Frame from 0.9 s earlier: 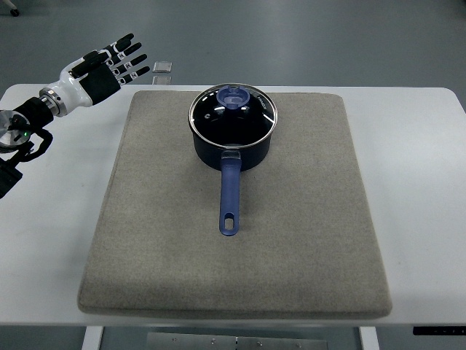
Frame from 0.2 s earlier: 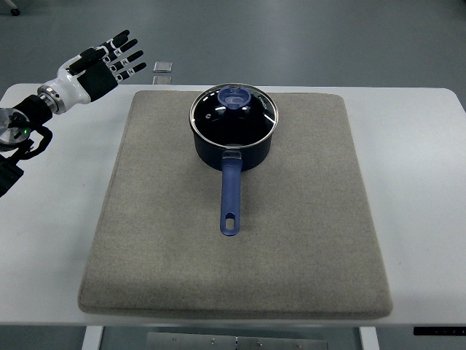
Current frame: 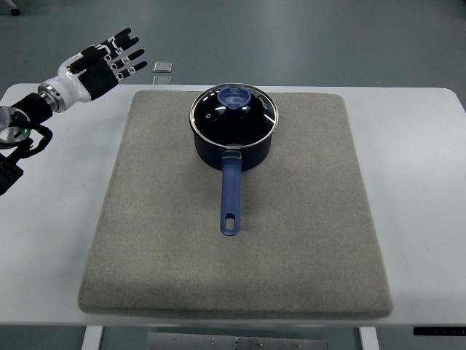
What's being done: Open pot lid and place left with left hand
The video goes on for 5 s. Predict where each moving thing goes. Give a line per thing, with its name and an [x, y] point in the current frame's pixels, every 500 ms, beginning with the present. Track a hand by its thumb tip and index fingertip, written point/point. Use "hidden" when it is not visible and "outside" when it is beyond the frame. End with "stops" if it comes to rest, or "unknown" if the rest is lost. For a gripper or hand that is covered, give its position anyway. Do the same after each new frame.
glass pot lid with blue knob: [233, 115] [233, 115] [233, 115] [233, 115] [233, 115] [233, 115] [233, 115] [228, 108] [223, 100] [204, 99] [175, 114]
left black and white robot hand: [106, 50]/[130, 30] [157, 44]/[154, 12] [183, 66]/[192, 10] [201, 90]/[226, 40] [220, 113]/[259, 70] [217, 117]/[254, 85] [220, 115]/[253, 88] [214, 106]/[244, 82] [208, 96]/[235, 75] [190, 96]/[214, 76] [163, 112]/[183, 92]

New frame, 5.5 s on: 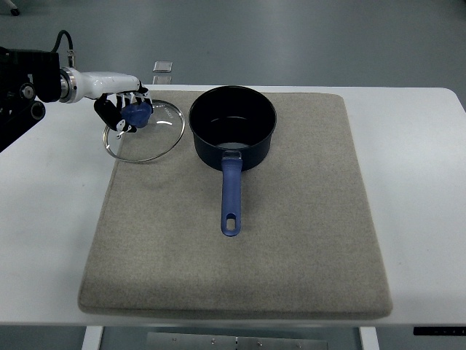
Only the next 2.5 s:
glass pot lid with blue knob: [144, 131] [148, 138] [152, 140] stops
left black and white robot hand: [134, 130]/[151, 109] [140, 138]/[156, 117] [144, 136]/[167, 84] [144, 78]/[137, 33] [143, 52]/[137, 22] [136, 36]/[135, 15]

